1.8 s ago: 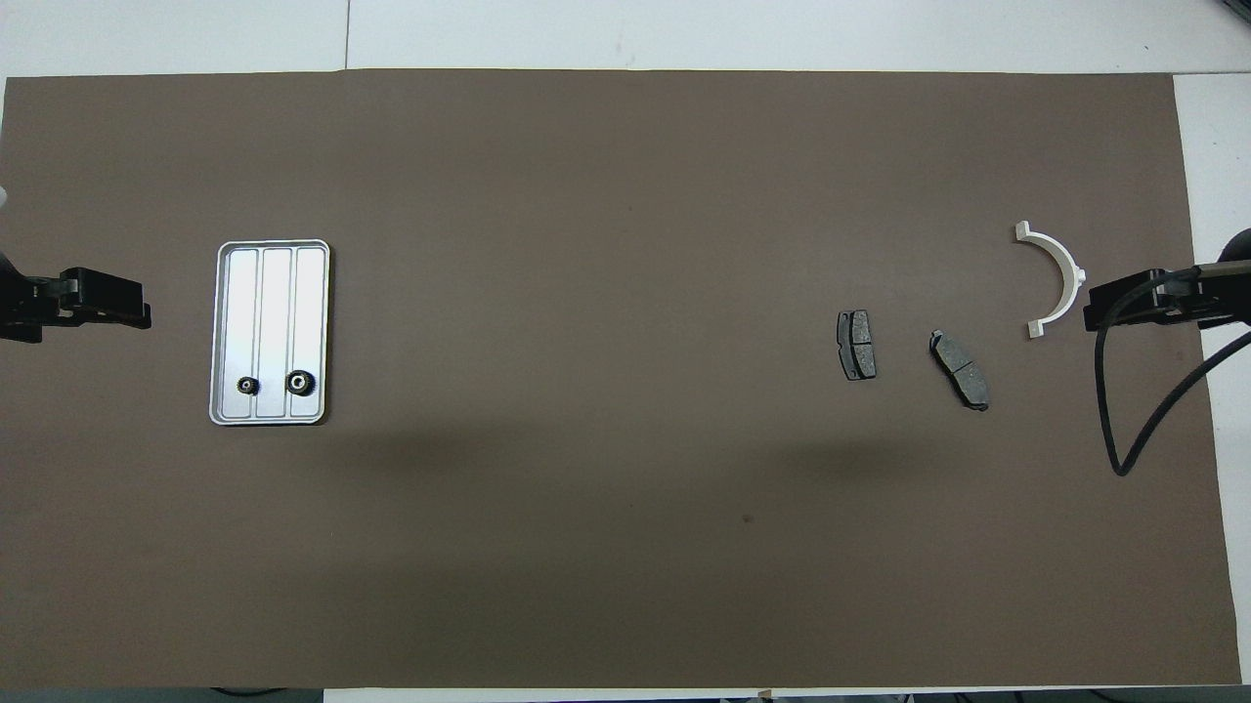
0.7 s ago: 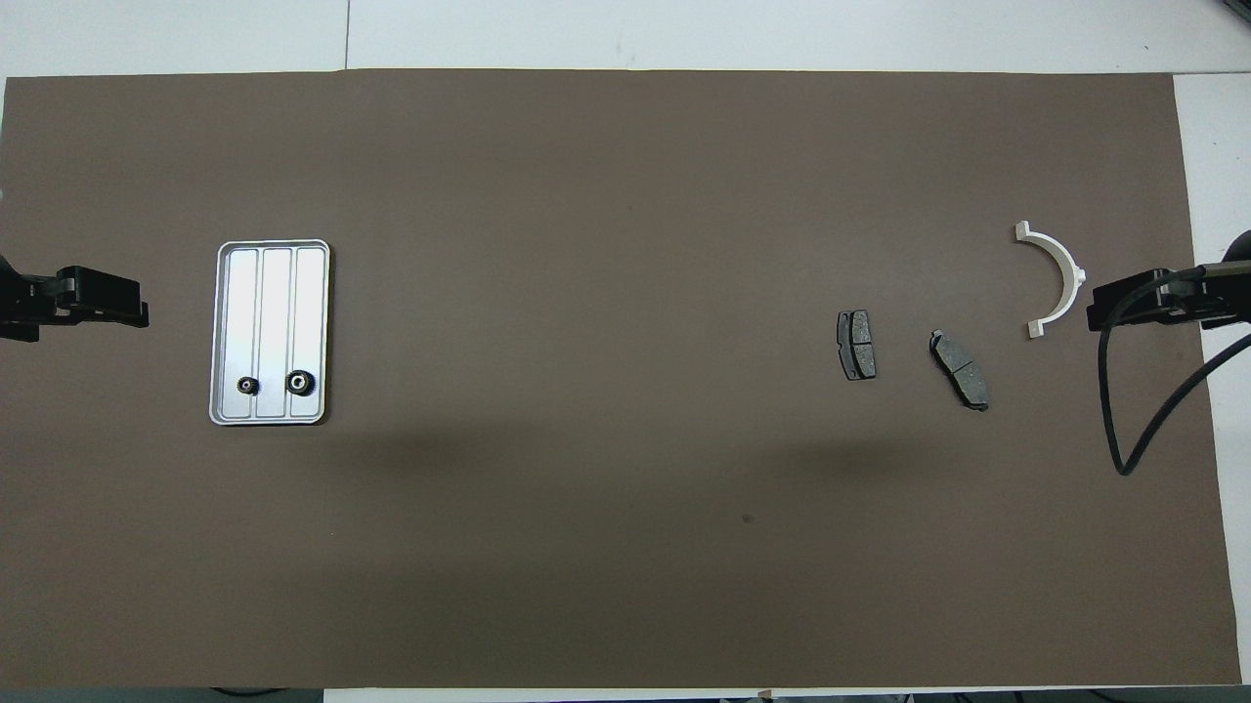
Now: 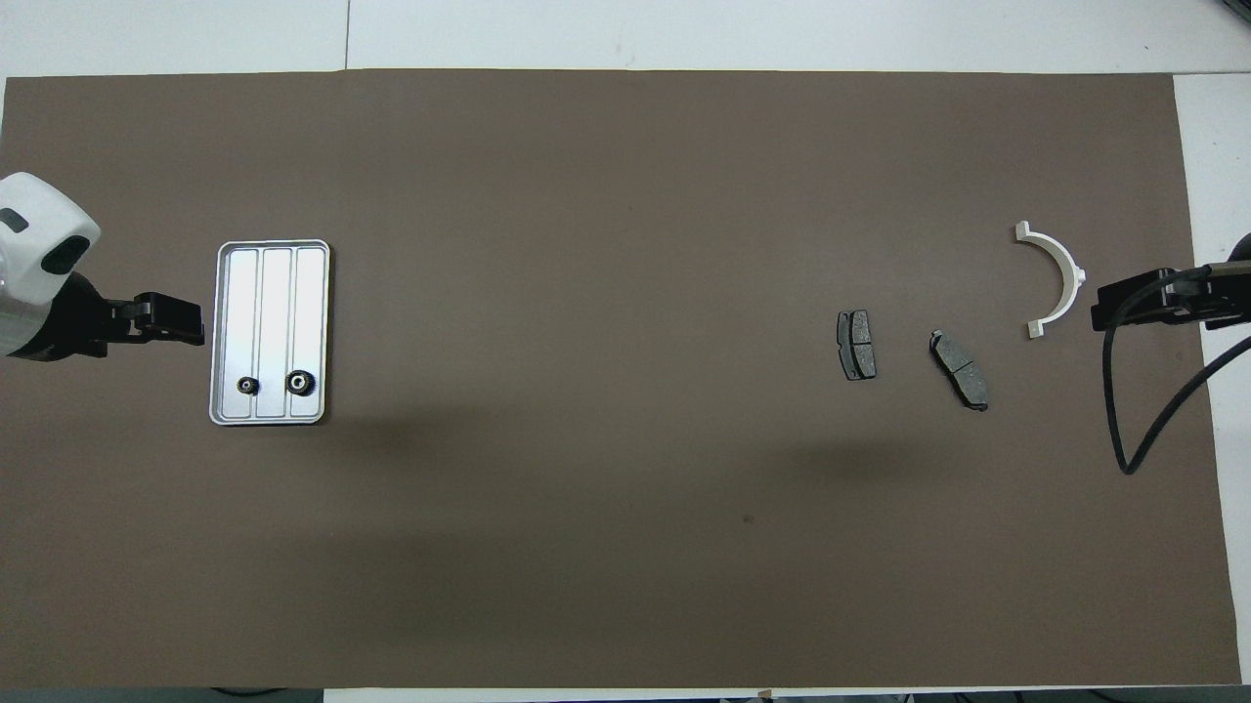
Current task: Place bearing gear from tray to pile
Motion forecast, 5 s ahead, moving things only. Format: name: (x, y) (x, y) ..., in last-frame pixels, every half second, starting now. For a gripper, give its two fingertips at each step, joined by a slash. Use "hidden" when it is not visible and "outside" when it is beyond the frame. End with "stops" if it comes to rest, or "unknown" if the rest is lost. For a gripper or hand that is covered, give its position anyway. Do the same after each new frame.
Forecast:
larger black bearing gear: (301, 383) (301, 383) (301, 383) (301, 383) (301, 383) (301, 383) (301, 383) (303, 383) (302, 375) (340, 339) (461, 323)
robot's left gripper: (191, 332)/(98, 344) (244, 349)/(188, 362) (280, 365)/(235, 378) (319, 367)/(276, 380) (315, 368)/(272, 381) (308, 376)/(265, 389) (306, 377)/(263, 390) (310, 378)/(274, 388) (305, 377)/(280, 384) (330, 326)/(305, 337) (463, 312)/(439, 327)
robot's right gripper: (1209, 316)/(1102, 317) (1207, 317)/(1100, 319) (1213, 318)/(1106, 319) (1219, 320)/(1114, 324) (1215, 315)/(1109, 319) (1206, 315)/(1100, 320) (1201, 317)/(1097, 322) (1201, 317)/(1096, 322) (1201, 316)/(1096, 321) (1180, 299)/(1075, 305) (1166, 300)/(1064, 306)

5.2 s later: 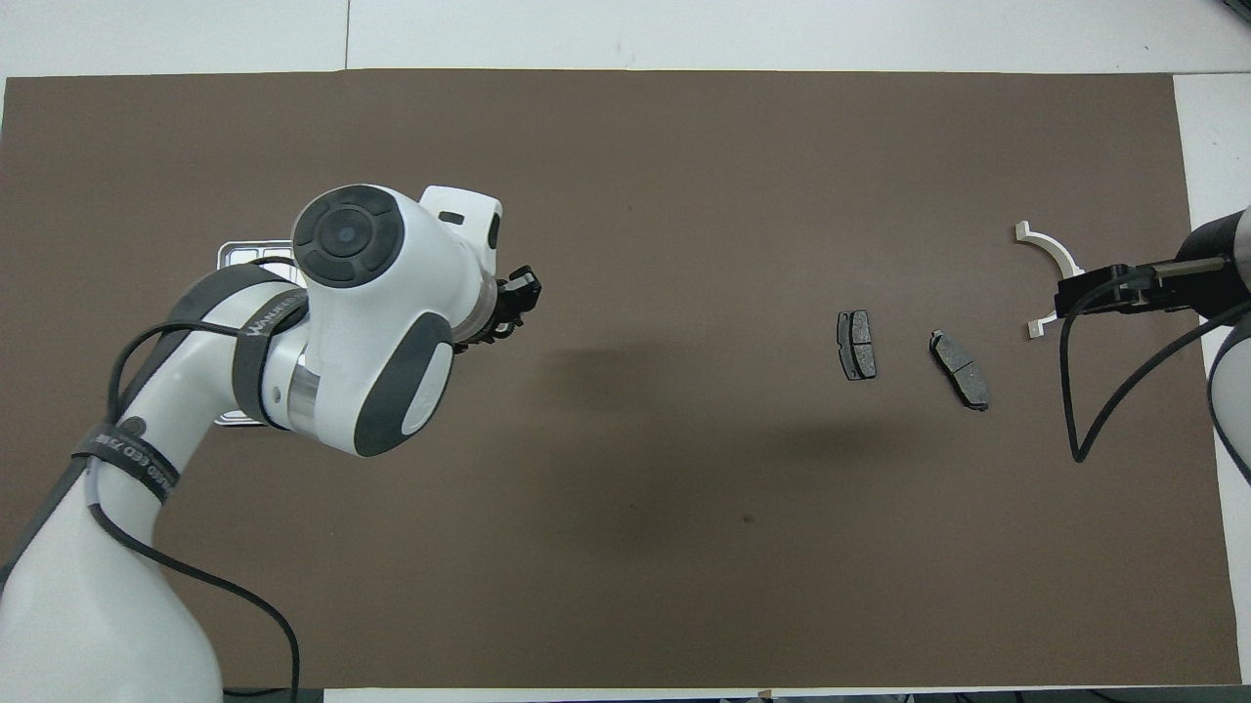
larger black bearing gear: (510, 322) hidden hidden hidden hidden (672, 346) (672, 346) (672, 346) (672, 346) hidden hidden
robot's left gripper: (518, 316)/(494, 331) (656, 322)/(633, 337) (681, 335)/(660, 350) (681, 335)/(661, 350) (689, 328)/(653, 354) (613, 290)/(555, 336) (456, 328)/(385, 360) (304, 344)/(236, 356) (264, 354)/(218, 360) (248, 370)/(218, 375) (254, 378)/(226, 384)
robot's right gripper: (1167, 297)/(1064, 303) (1157, 300)/(1057, 305) (1132, 302)/(1036, 307) (1117, 293)/(1024, 299) (1118, 290)/(1025, 295) (1051, 260)/(968, 266) (840, 266)/(766, 267) (733, 319)/(663, 318) (720, 328)/(651, 327) (715, 344)/(648, 344) (715, 344)/(648, 343)

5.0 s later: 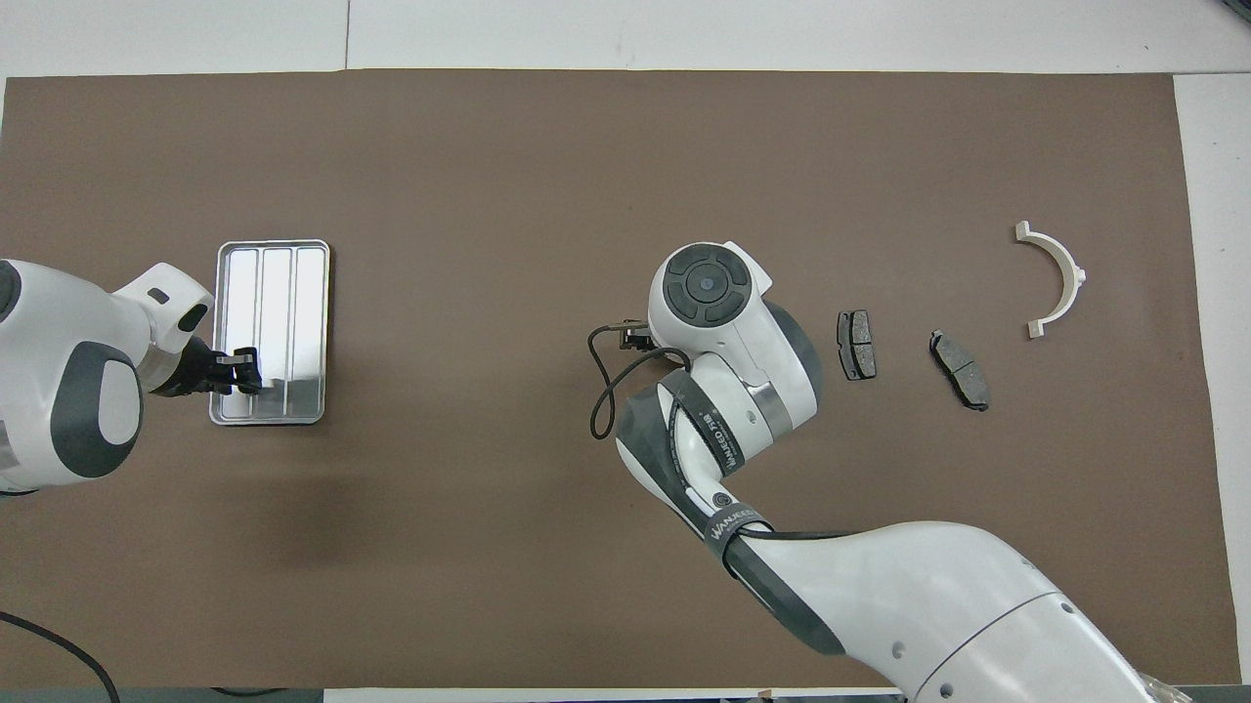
smaller black bearing gear: (248, 385) (248, 385) (248, 385) (248, 385) (252, 389) (266, 355) (405, 331) hidden hidden hidden hidden
robot's left gripper: (254, 378)/(226, 383) (256, 382)/(228, 387) (261, 388)/(233, 394) (262, 389)/(234, 395) (256, 391)/(242, 394) (269, 353)/(255, 357) (395, 326)/(382, 333) (569, 309)/(557, 318) (625, 305)/(614, 314) stops
robot's right gripper: (715, 344)/(649, 343) (710, 346)/(651, 345) (690, 333)/(665, 333) (842, 222)/(815, 224) (1006, 216)/(980, 222) (977, 253)/(953, 258) (986, 254)/(939, 264) (963, 241)/(897, 254) stops

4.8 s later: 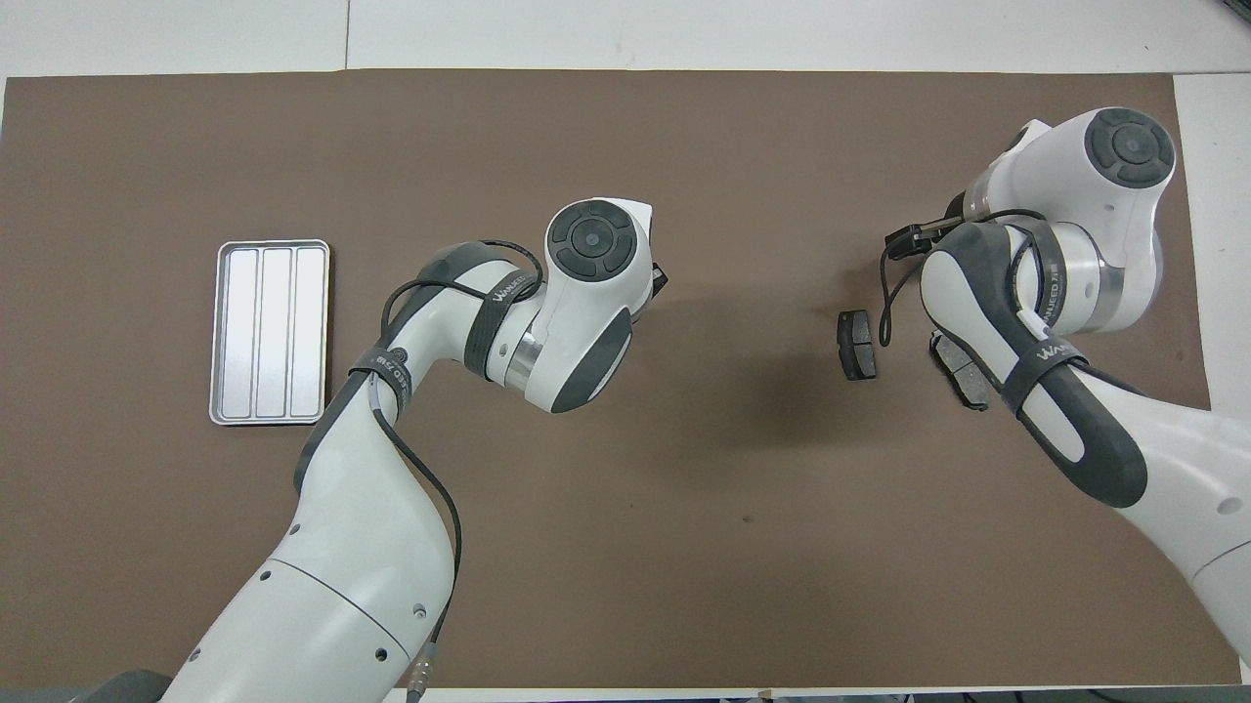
robot's left gripper: (624, 309)/(613, 318) (625, 310)/(611, 321) (613, 286)/(560, 328) (453, 235)/(390, 287) (261, 257)/(179, 306) (129, 310)/(34, 353) (130, 320)/(33, 358) (129, 305)/(32, 336) stops
robot's right gripper: (964, 238)/(898, 251) (966, 235)/(900, 248) (948, 238)/(881, 243) (774, 287)/(701, 277) (647, 353)/(577, 348) (646, 341)/(580, 347) (659, 324)/(596, 331) (655, 320)/(593, 327) (656, 316)/(596, 322) (647, 309)/(592, 314) (622, 309)/(605, 311)

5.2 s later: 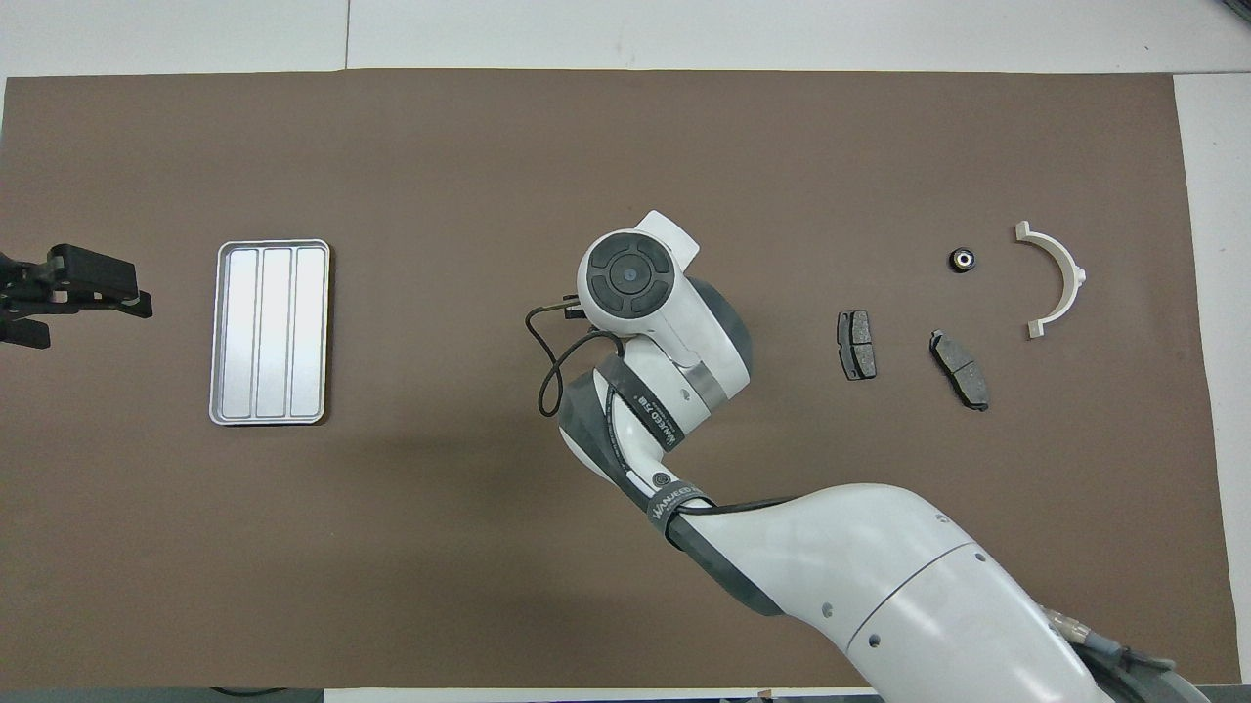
robot's right gripper: (630, 305)/(613, 307) (777, 205)/(759, 209) (890, 202)/(873, 206) (891, 232)/(874, 236) (921, 258)/(905, 262) (916, 266)/(900, 270) (925, 256)/(884, 265) (996, 213)/(922, 226) (1118, 206)/(1021, 220) (1193, 281)/(1078, 287) (1162, 294)/(1045, 303)

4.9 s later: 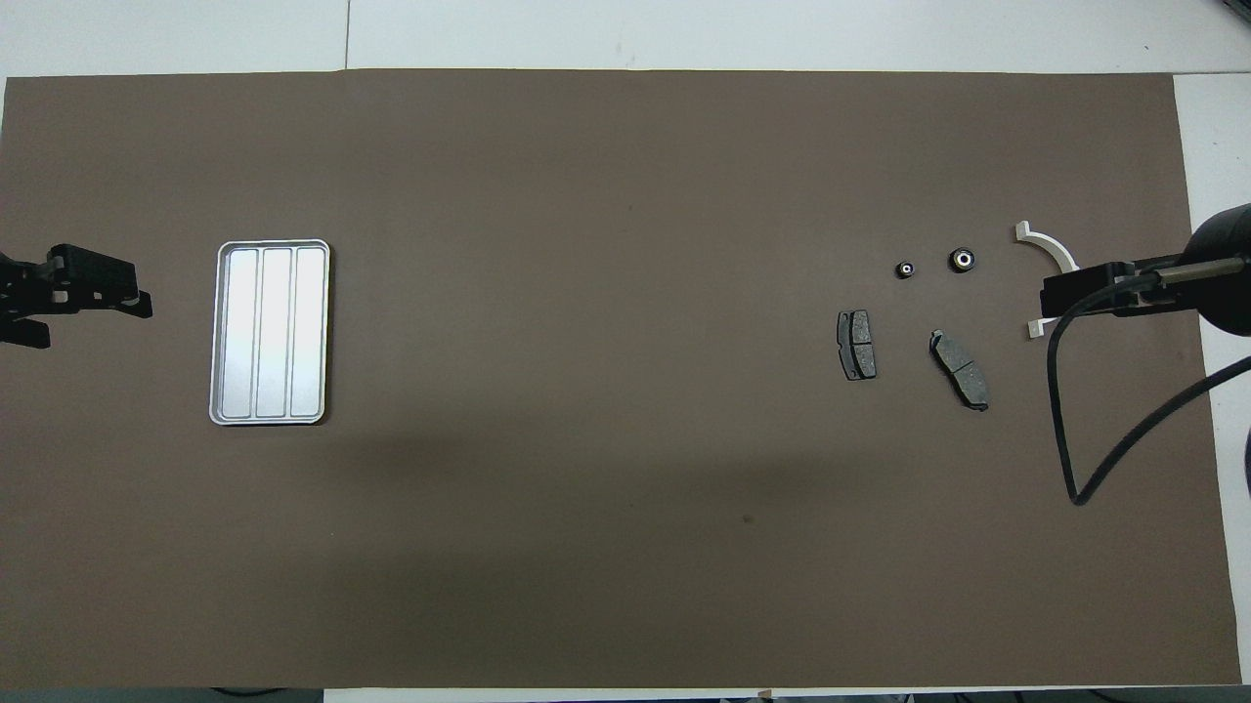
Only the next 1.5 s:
robot's right gripper: (1166, 294)/(1050, 303) (1185, 295)/(1068, 300) (1197, 309)/(1081, 312) (1239, 312)/(1124, 307)

